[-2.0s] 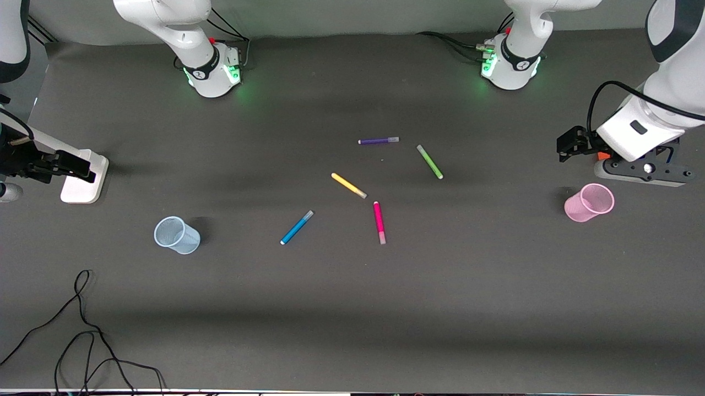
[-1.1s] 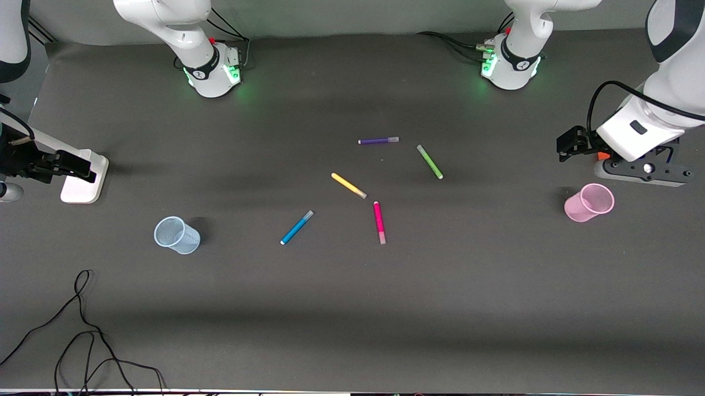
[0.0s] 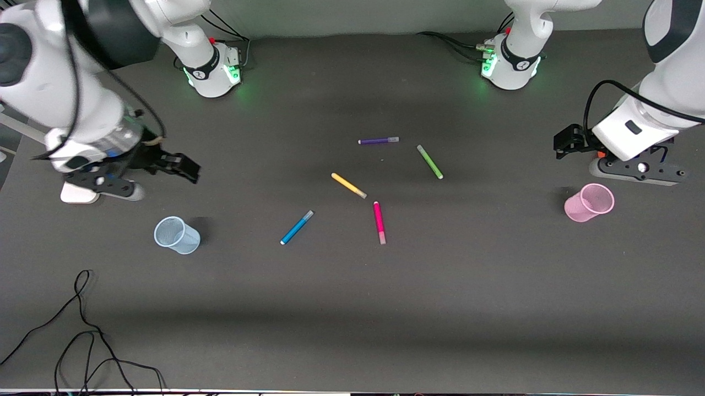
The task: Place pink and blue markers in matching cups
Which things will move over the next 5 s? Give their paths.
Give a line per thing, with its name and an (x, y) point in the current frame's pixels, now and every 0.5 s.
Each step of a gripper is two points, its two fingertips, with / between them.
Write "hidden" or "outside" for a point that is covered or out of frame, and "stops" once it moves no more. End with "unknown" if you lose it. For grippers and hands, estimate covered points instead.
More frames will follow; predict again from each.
pink marker: (379, 222) (379, 222) (379, 222) (379, 222) (379, 222) (379, 222) (379, 222) (384, 222) (411, 222) (463, 218) (534, 211)
robot's left gripper: (560, 155)/(605, 160) (536, 164)/(579, 169) (456, 190)/(495, 189) (410, 204)/(444, 203) (378, 208)/(406, 204) (371, 212)/(398, 207) (375, 211)/(389, 208) (379, 211)/(385, 210) (393, 216)/(398, 215) (456, 200)/(463, 200) (533, 186)/(541, 188)
robot's right gripper: (157, 172)/(195, 180) (233, 164)/(260, 186) (264, 162)/(285, 190) (266, 166)/(285, 194) (277, 183)/(293, 209) (293, 198)/(307, 222) (298, 203)/(311, 226) (296, 204)/(310, 227) (298, 209)/(308, 226) (298, 217)/(303, 225) (298, 219)/(301, 223)

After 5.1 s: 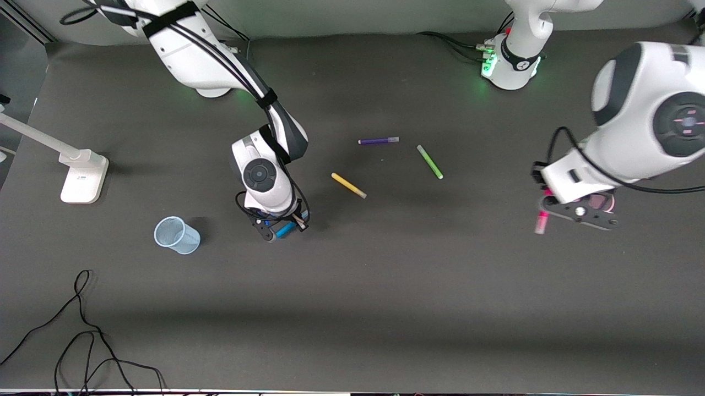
blue marker: (290, 227) (261, 217) (198, 215) (126, 215) (126, 206) (139, 209) (155, 217) (164, 217) (169, 218) (168, 220) (172, 227)
pink marker: (545, 210) (570, 204) (591, 202) (599, 200) (598, 201) (593, 196) (593, 195) (591, 197) (589, 198) (584, 202) (581, 203)
robot's left gripper: (545, 186)/(553, 188) (578, 181)/(585, 186) (600, 190)/(605, 196) (607, 193)/(611, 199) (603, 198)/(606, 204) (585, 195)/(587, 201) (587, 193)/(589, 198) (588, 194)/(590, 200) (590, 194)/(592, 200) (589, 192)/(594, 203) (601, 198)/(605, 208)
robot's right gripper: (296, 218)/(299, 222) (272, 205)/(276, 210) (201, 203)/(207, 205) (121, 204)/(128, 204) (124, 196)/(130, 195) (137, 198)/(143, 198) (151, 205)/(156, 205) (159, 205)/(164, 205) (164, 206)/(168, 205) (163, 209)/(168, 209) (159, 211)/(170, 211)

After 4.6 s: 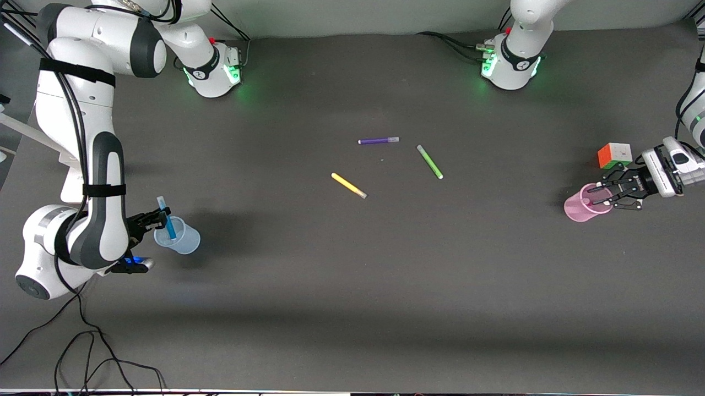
blue marker: (167, 221) (173, 228) stops
robot's left gripper: (589, 192)/(594, 204) (609, 200)/(613, 209) (646, 184)/(652, 194) (612, 153)/(624, 162) (552, 148)/(567, 153) (536, 158)/(553, 162) (522, 154)/(566, 165) (523, 154)/(568, 164) (520, 152)/(566, 162) (533, 156)/(580, 165) (542, 165)/(589, 173)
robot's right gripper: (163, 210)/(168, 210) (157, 212)/(171, 211) (142, 219)/(169, 217) (119, 210)/(151, 213) (111, 198)/(145, 203) (86, 196)/(124, 199) (68, 190)/(105, 193) (58, 187)/(96, 190) (56, 185)/(95, 188) stops

